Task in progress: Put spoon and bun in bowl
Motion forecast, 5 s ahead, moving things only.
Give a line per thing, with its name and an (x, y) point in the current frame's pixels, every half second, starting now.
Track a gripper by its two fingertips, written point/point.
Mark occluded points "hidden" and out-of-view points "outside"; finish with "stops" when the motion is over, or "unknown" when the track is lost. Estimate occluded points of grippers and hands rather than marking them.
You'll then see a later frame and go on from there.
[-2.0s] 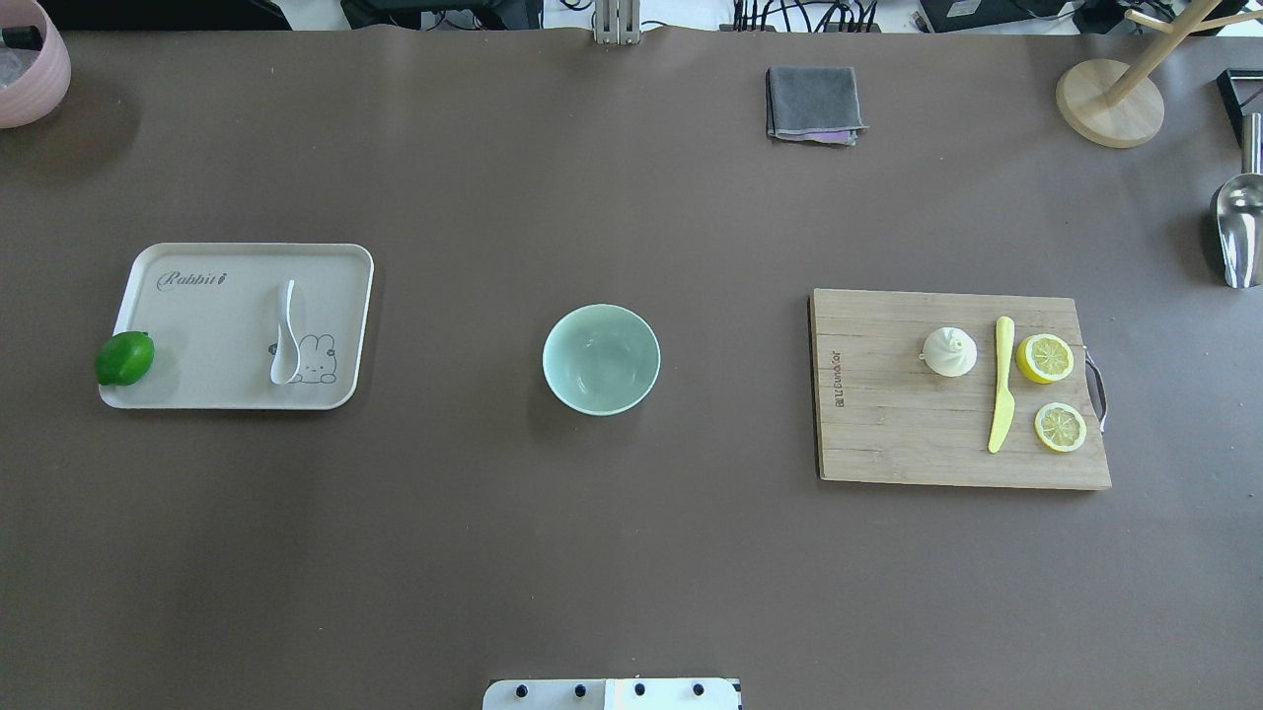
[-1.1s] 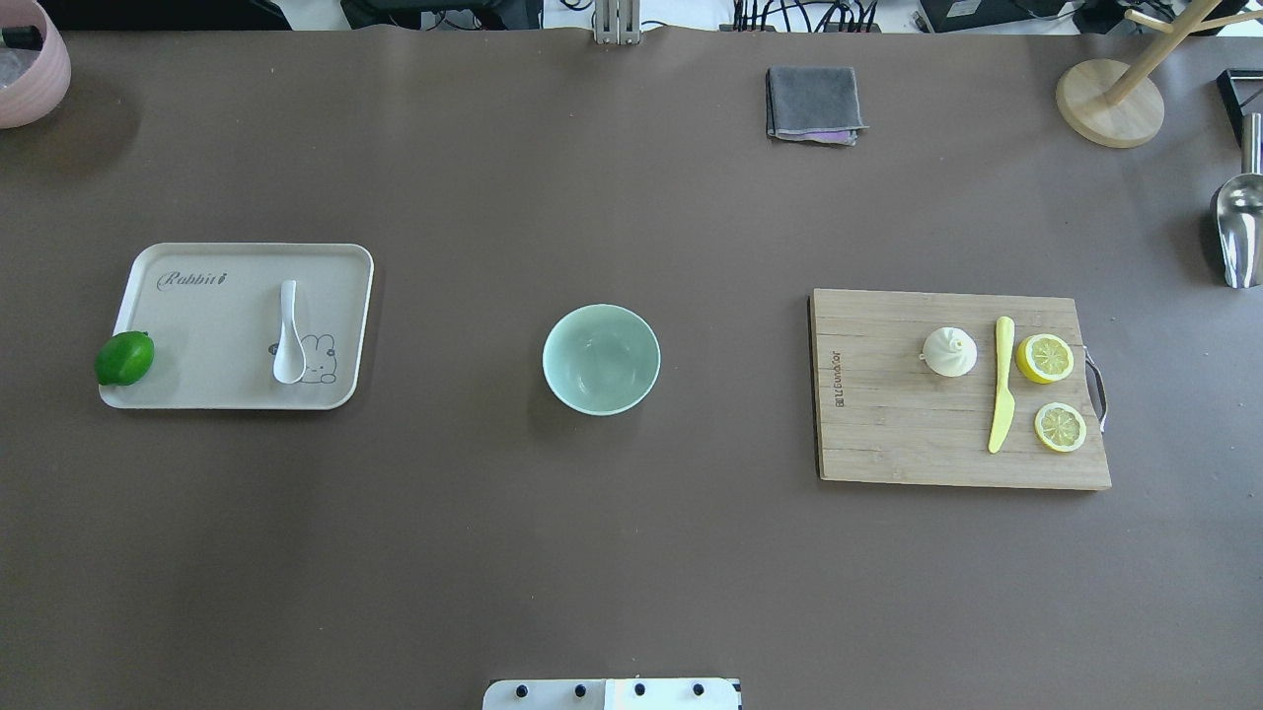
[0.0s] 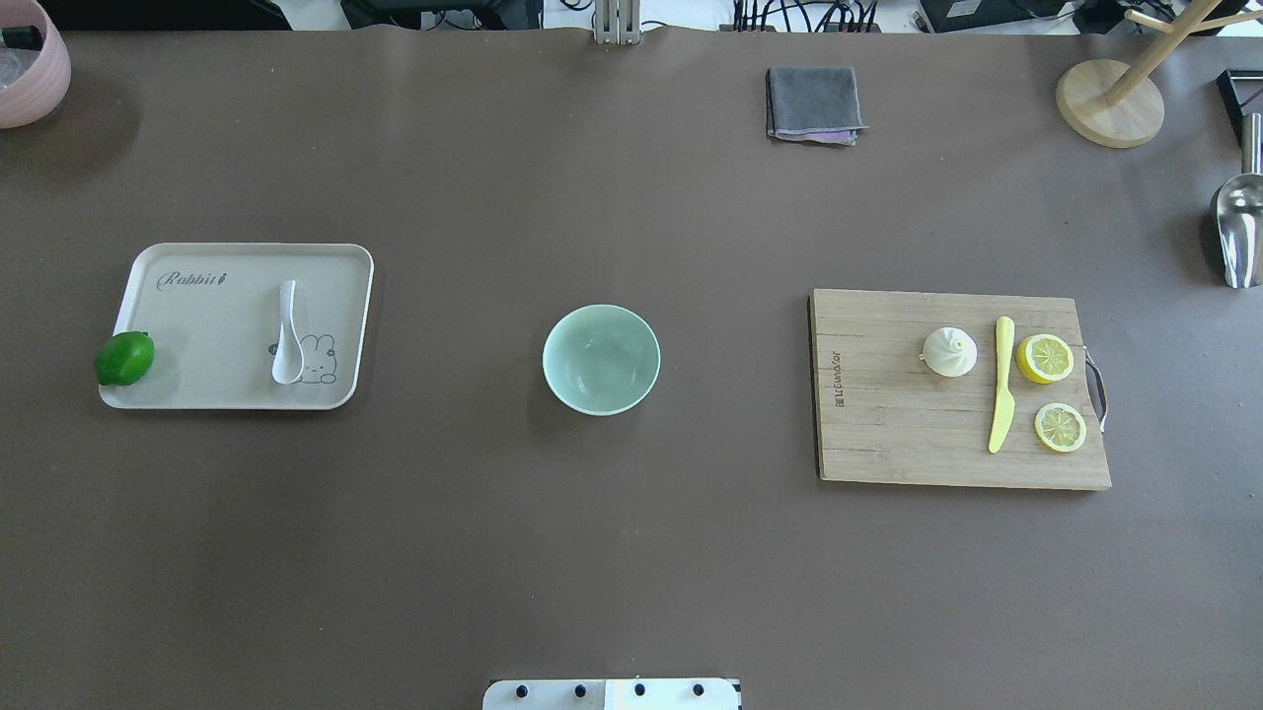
white ceramic spoon: (286, 337) (286, 337) (286, 337) (286, 337) (286, 337) (286, 337) (286, 337) (286, 337) (278, 321) (266, 295) (265, 266)
robot's left gripper: outside outside (22, 206)/(94, 223) (112, 230)/(182, 245) (181, 253)/(258, 262) (246, 301)/(320, 302) (253, 310)/(323, 312) (255, 313)/(320, 315) (284, 318)/(298, 318) (267, 288)/(280, 288) (278, 231)/(292, 231)
robot's right gripper: outside outside outside outside outside (1252, 246)/outside (1202, 240)/outside (1173, 242)/(1241, 243) (1159, 243)/(1227, 244) (1113, 235)/(1183, 239) (1013, 261)/(1089, 263)

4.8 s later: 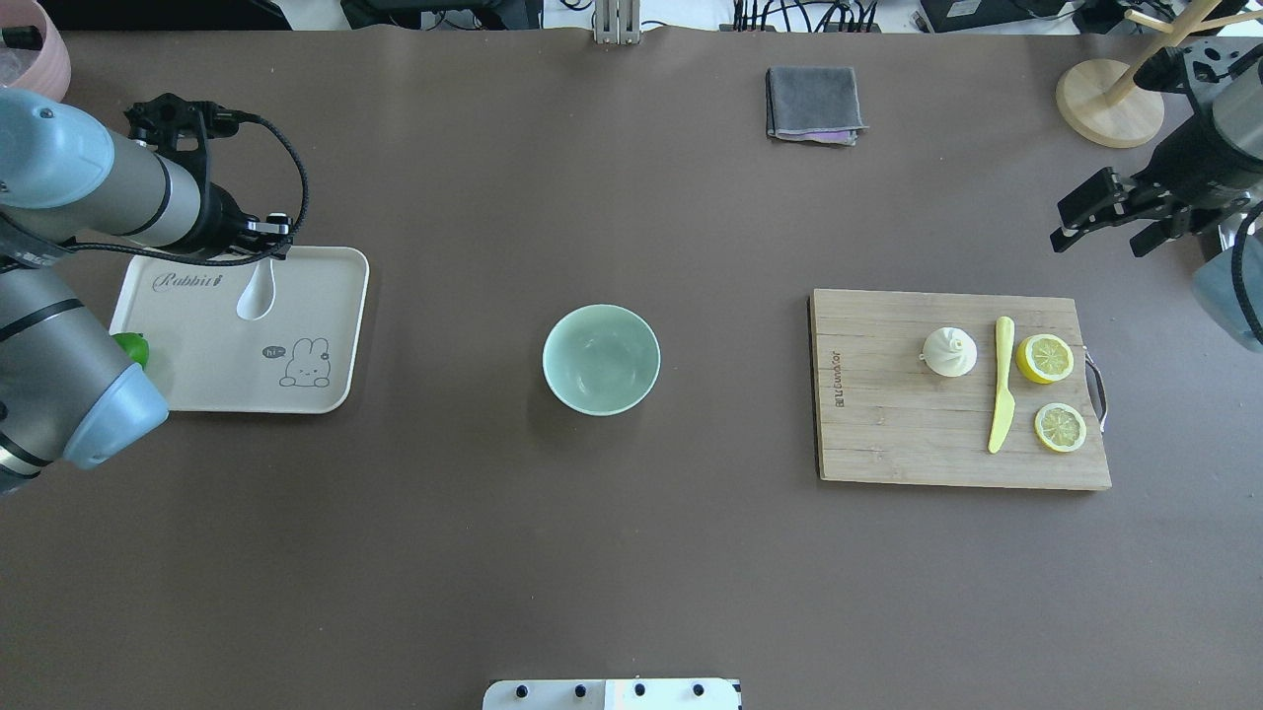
white ceramic spoon: (259, 278) (276, 244) (298, 216) (350, 200) (481, 205) (557, 255) (596, 317) (601, 345) stops
white steamed bun: (949, 351) (949, 351) (949, 351) (947, 351) (935, 342) (915, 311) (894, 291) (881, 281) (787, 275) (698, 281) (637, 321)
robot's left gripper: (268, 250)/(282, 250) (289, 207)/(303, 207) (297, 192)/(312, 192) (345, 170)/(359, 169) (485, 176)/(498, 173) (563, 232)/(576, 228) (590, 298)/(603, 296) (591, 310)/(608, 307) (545, 268)/(615, 259) (415, 184)/(487, 196) (295, 134)/(368, 156)
robot's right gripper: (1052, 247)/(1126, 250) (954, 292)/(1027, 293) (929, 332)/(995, 330) (919, 356)/(963, 356) (926, 348)/(946, 348) (906, 307)/(921, 308) (889, 289)/(899, 290) (876, 280)/(886, 282) (798, 272)/(808, 274) (692, 281)/(702, 283) (629, 319)/(640, 320)

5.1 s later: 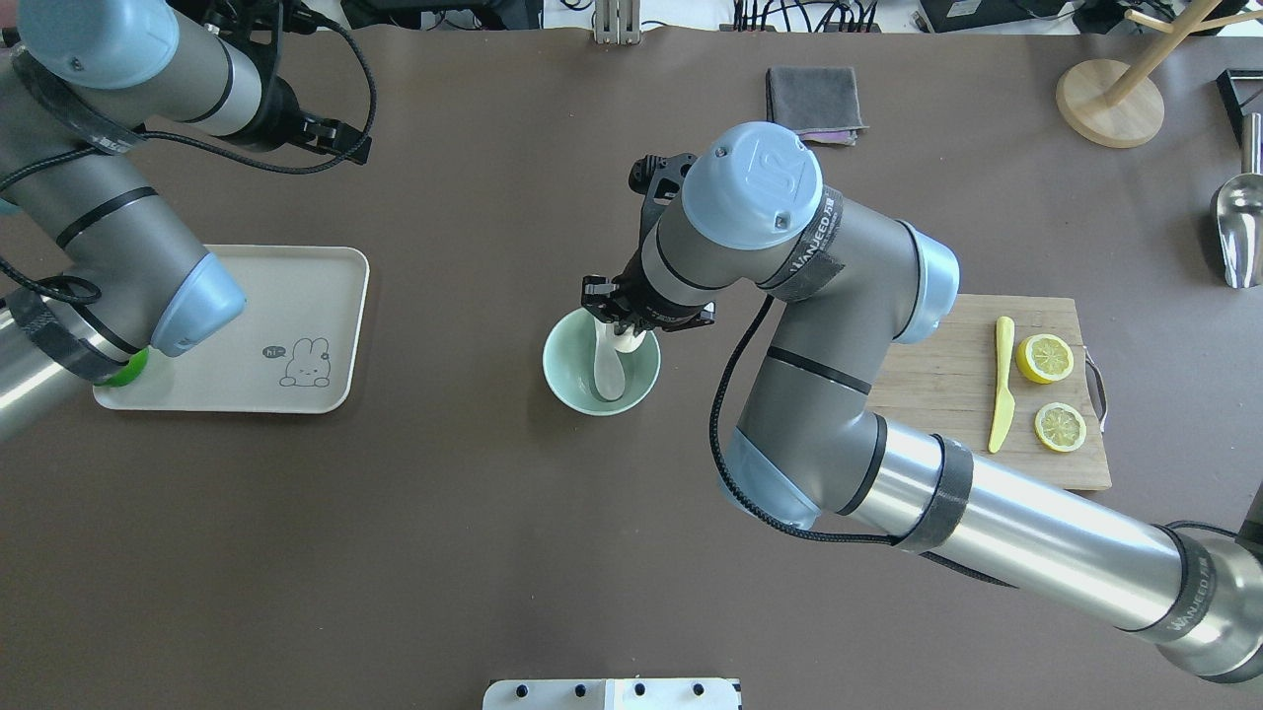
white steamed bun: (626, 329) (603, 345) (588, 383) (583, 380) stops
robot's left gripper: (287, 135)/(360, 156) (270, 147)/(343, 167) (267, 153)/(339, 173) (222, 162)/(293, 190) (49, 108)/(124, 145) outside outside outside outside outside outside
robot's right gripper: (620, 327)/(630, 328) (587, 337)/(617, 340) (586, 317)/(660, 326) (771, 280)/(847, 272) (996, 225)/(1073, 214) (1200, 215)/outside outside outside stops

